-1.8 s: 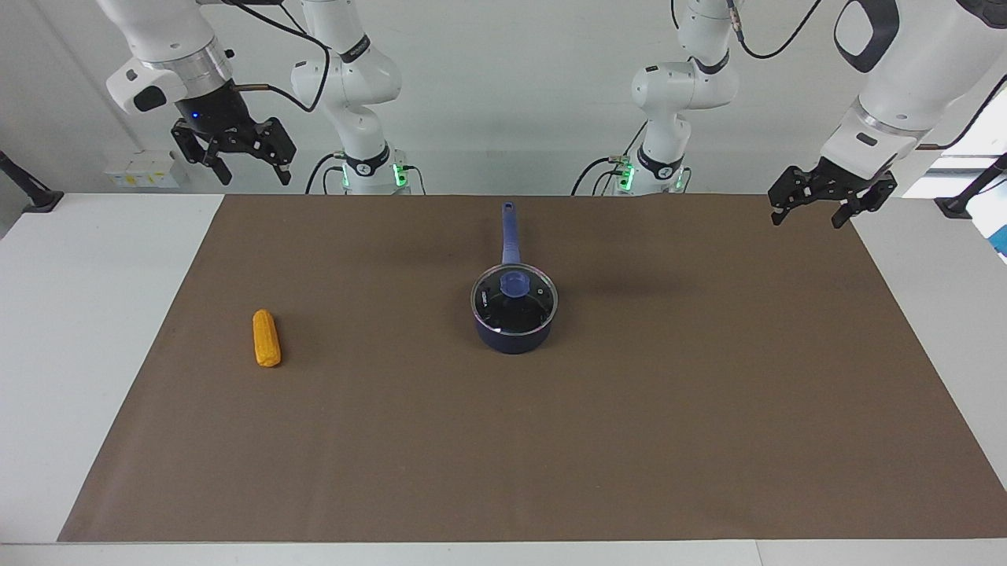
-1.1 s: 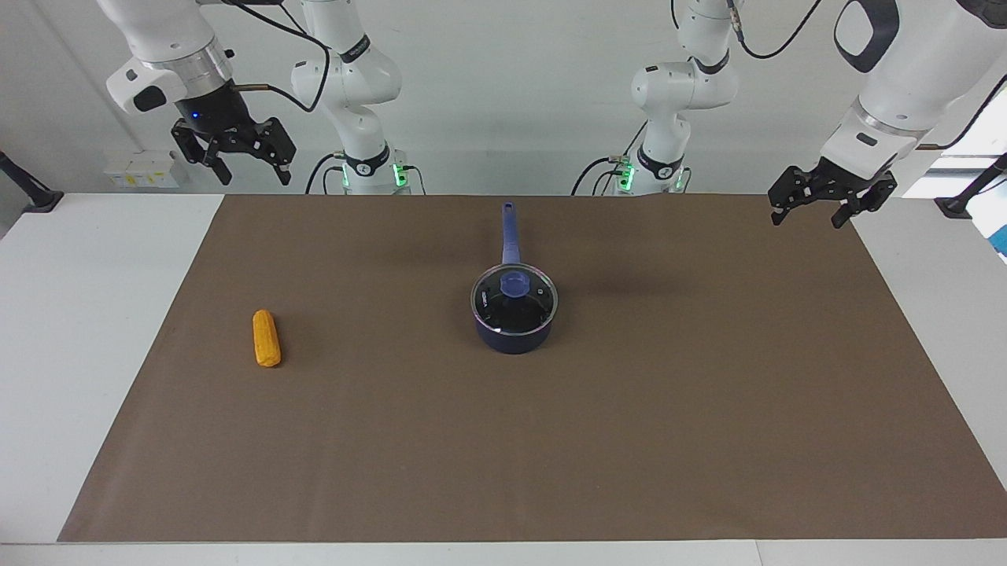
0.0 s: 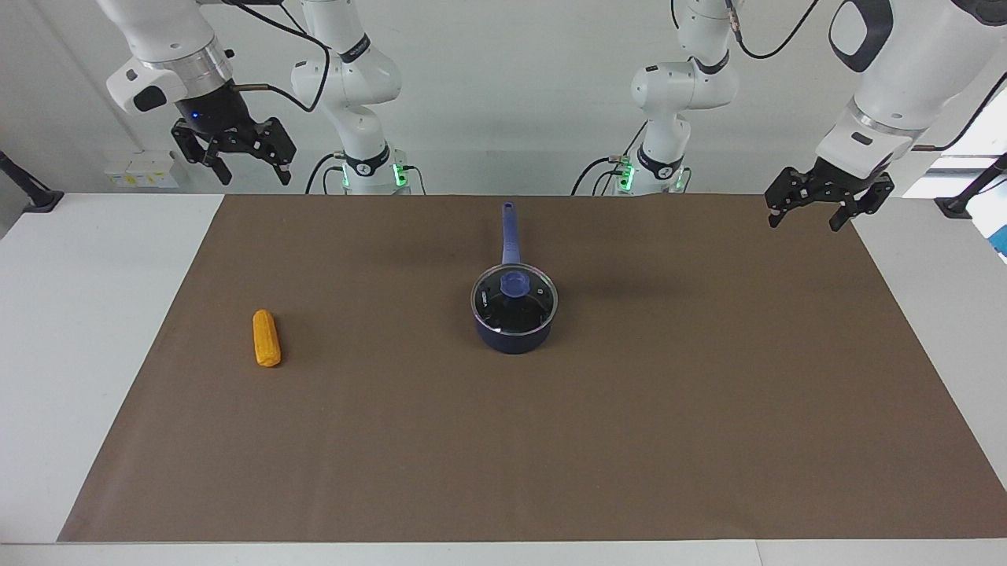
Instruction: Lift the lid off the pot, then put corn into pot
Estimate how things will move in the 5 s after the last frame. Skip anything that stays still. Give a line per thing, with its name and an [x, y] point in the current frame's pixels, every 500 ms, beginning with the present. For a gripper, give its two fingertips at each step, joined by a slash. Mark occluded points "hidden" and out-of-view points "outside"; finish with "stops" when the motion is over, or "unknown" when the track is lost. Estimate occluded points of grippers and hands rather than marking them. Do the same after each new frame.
glass lid with blue knob: [514, 299] [514, 299] [514, 299] [514, 299] [514, 299] [514, 299] [514, 299] [514, 299] [514, 299] [517, 301] [547, 281]
robot's left gripper: [778, 222]/[835, 225] [758, 256]/[816, 262] [722, 272]/[777, 280] [668, 268]/[721, 280] [583, 245]/[631, 261] [520, 267]/[564, 280] [502, 277]/[546, 289] [496, 283]/[540, 294] [497, 287]/[540, 297] [503, 292]/[532, 299] [522, 270]/[554, 276]
robot's right gripper: [229, 180]/[284, 180] [229, 180]/[284, 180] [229, 180]/[284, 180] [229, 180]/[284, 180] [228, 179]/[283, 179] [212, 176]/[266, 178] [223, 188]/[276, 190] [250, 268]/[301, 266] [249, 335]/[298, 326] [236, 353]/[282, 339] [242, 352]/[286, 338]

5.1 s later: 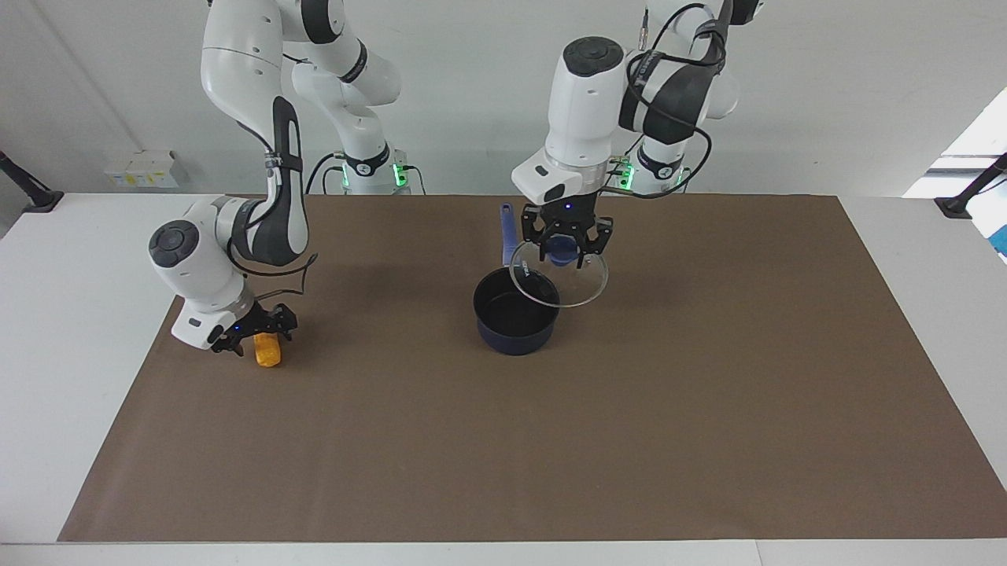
glass lid with blue knob: [559, 272] [640, 300] [720, 308] [740, 302] [757, 297] stops
yellow corn cob: [266, 338] [264, 340] [265, 340] [276, 306] [303, 274] [425, 266] [499, 285] [527, 302] [521, 303] stops
robot's left gripper: [543, 259]/[576, 265] [628, 288]/[663, 292] [714, 300]/[747, 304] [763, 290]/[794, 294] [751, 292]/[779, 295] [765, 291]/[811, 295] [775, 298]/[824, 301] [749, 305]/[799, 306] [764, 264]/[818, 265] [772, 223]/[827, 223] [772, 221]/[828, 221]
robot's right gripper: [242, 352]/[286, 338] [250, 352]/[285, 341] [258, 353]/[276, 347] [245, 327]/[265, 321] [297, 279]/[318, 275] [423, 263]/[443, 263] [493, 286]/[511, 286] [517, 305]/[535, 305] [510, 305]/[527, 304] stops

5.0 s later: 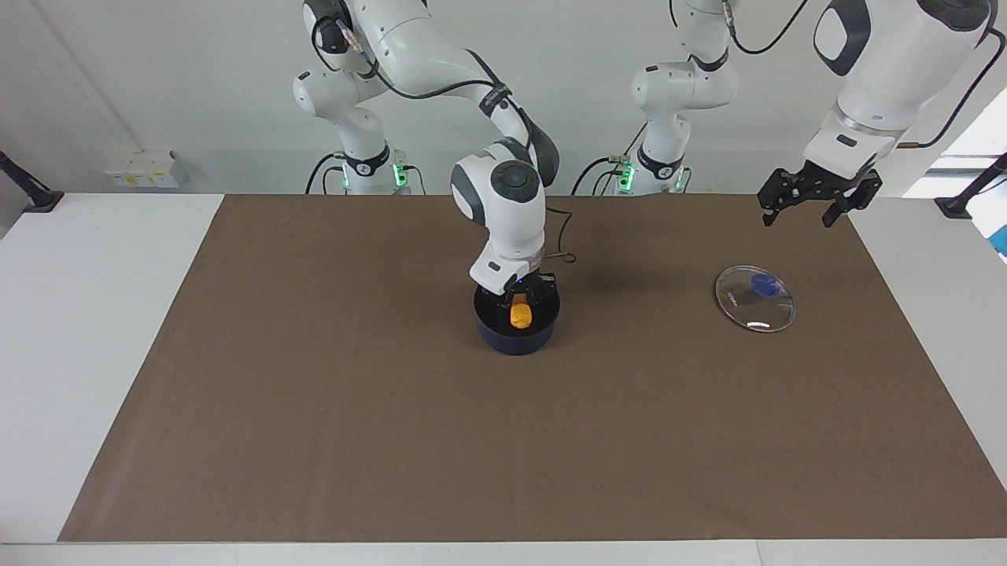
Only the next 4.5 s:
robot's right gripper: [511, 312]/[528, 310] [512, 313]/[529, 311] [494, 313]/[537, 307] [434, 301]/[484, 297] [325, 260]/[381, 260] [243, 203]/[301, 204] [225, 198]/[280, 201] [237, 198]/[292, 202] [231, 195]/[287, 197] [230, 193]/[287, 196]

